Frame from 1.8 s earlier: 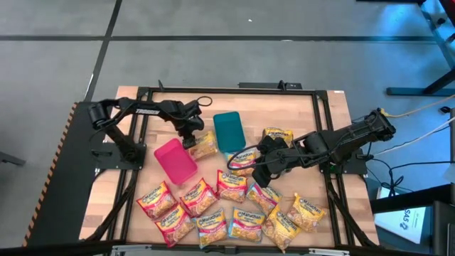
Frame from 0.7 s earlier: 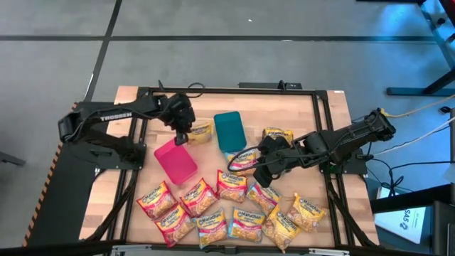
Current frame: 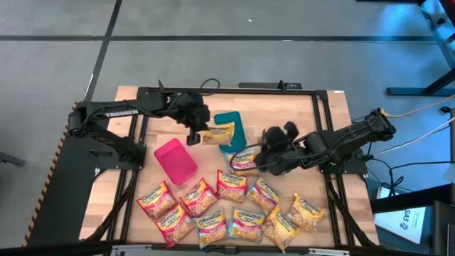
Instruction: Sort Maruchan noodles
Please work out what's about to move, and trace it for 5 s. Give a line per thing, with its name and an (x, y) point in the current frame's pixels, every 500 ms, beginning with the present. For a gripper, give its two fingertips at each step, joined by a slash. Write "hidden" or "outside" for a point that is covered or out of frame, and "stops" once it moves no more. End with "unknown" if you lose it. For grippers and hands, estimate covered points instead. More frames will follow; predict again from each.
yellow Maruchan noodle packet: (218, 134) (244, 136) (259, 138) (270, 141) (275, 144) stops
robot's left gripper: (209, 130)/(209, 130) (235, 131)/(235, 131) (255, 132)/(255, 132) (263, 137)/(263, 137) (267, 137)/(267, 137) (270, 137)/(270, 137) (270, 138)/(270, 138) stops
robot's right gripper: (259, 139)/(263, 135) (280, 105)/(285, 103) (300, 93)/(306, 91) (308, 110)/(313, 107) (305, 115)/(309, 112) (299, 132)/(303, 128) (289, 142)/(293, 138) (285, 147)/(291, 137) (287, 145)/(291, 137) (289, 144)/(290, 142) (289, 143)/(290, 143)

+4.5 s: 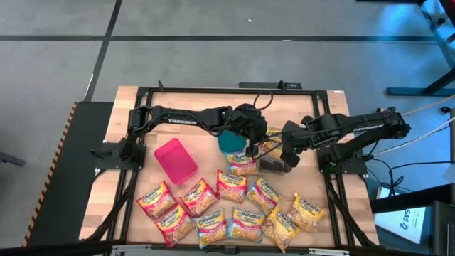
robot's left gripper: (270, 140)/(270, 140) (273, 139)/(273, 139) (270, 136)/(270, 140) (262, 131)/(262, 135) (217, 127)/(217, 131) (203, 123)/(204, 127) (196, 123)/(197, 127) (190, 119)/(191, 123) (186, 118)/(187, 122) (184, 119)/(185, 122) (164, 120)/(166, 123)
robot's right gripper: (289, 144)/(290, 142) (289, 143)/(290, 143) (289, 143)/(289, 143) (290, 142)/(290, 142) (286, 140)/(286, 140) (282, 143)/(282, 143) (283, 142)/(283, 142) (282, 142)/(282, 142) (285, 139)/(286, 137) (288, 140)/(292, 136) (295, 164)/(299, 159)

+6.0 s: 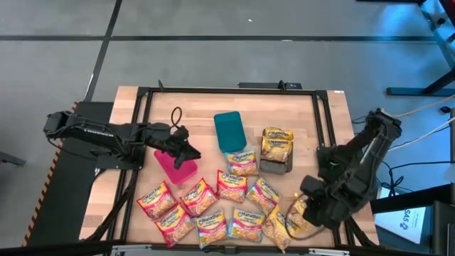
robot's right gripper: (305, 202)/(308, 195) (301, 211)/(304, 205) (313, 208)/(317, 202) (306, 214)/(312, 207) (322, 210)/(331, 201) (306, 211)/(313, 203) (304, 212)/(310, 205) (309, 204)/(315, 198) (309, 203)/(316, 196) (311, 196)/(319, 190) (307, 202)/(312, 198)

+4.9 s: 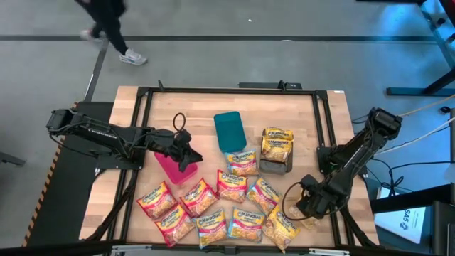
yellow Maruchan noodle packet: (305, 213) (303, 215) (304, 215) (299, 202) (295, 189) (289, 175) (283, 161) (280, 152) stops
robot's right gripper: (308, 202)/(314, 197) (307, 203)/(308, 203) (310, 204)/(310, 204) (307, 199)/(307, 199) (302, 184)/(302, 184) (296, 158)/(296, 158) (294, 146)/(294, 146) (288, 145)/(288, 145) (283, 147)/(283, 147) (280, 149)/(280, 149) (285, 145)/(285, 145)

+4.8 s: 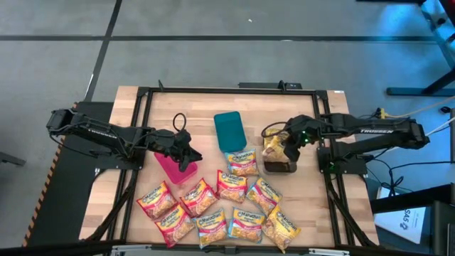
yellow Maruchan noodle packet: (278, 149) (279, 153) (280, 158) (281, 161) stops
robot's right gripper: (282, 144)/(282, 144) (285, 146)/(285, 146) (283, 148)/(284, 146) (281, 159)/(282, 157) (299, 194)/(300, 191) (295, 219)/(296, 216) (286, 226)/(288, 219) (281, 223)/(286, 217) (281, 220)/(287, 216) (280, 220)/(286, 215) (280, 220)/(284, 217)

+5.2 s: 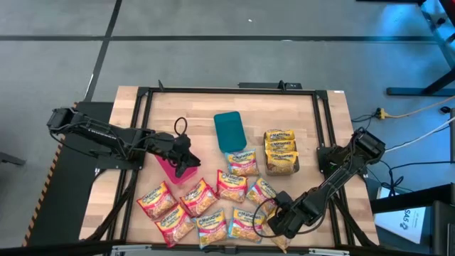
yellow Maruchan noodle packet: (281, 228) (288, 214) (288, 191) (287, 166) (284, 158) (283, 161) hidden hidden hidden hidden hidden
robot's right gripper: (282, 219)/(283, 219) (289, 215)/(289, 214) (297, 181)/(297, 181) (285, 152)/(285, 152) (287, 149)/(287, 149) (286, 155)/(286, 155) (282, 161)/(282, 161) (281, 165)/(281, 164) (280, 165)/(281, 164) (275, 166)/(280, 161) (287, 160)/(288, 159)

